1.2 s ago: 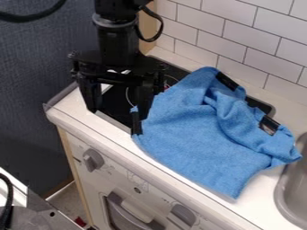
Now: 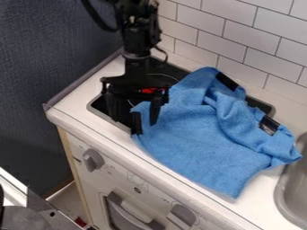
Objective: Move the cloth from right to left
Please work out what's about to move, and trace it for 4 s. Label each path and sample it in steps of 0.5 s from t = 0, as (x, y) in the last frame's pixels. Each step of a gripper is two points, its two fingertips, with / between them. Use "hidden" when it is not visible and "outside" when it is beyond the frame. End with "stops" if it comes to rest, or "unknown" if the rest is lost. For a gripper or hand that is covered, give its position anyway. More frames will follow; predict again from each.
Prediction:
blue cloth: (211, 133) (208, 132) (203, 131) (190, 127) (156, 115) (144, 112) stops
black robot gripper: (116, 121)/(153, 124) (113, 126)/(142, 129) (116, 127)/(133, 129) (112, 121)/(118, 123) (80, 96)/(86, 99) (62, 86)/(79, 89) (62, 83)/(95, 85) (90, 74)/(131, 76) (131, 66)/(175, 69)

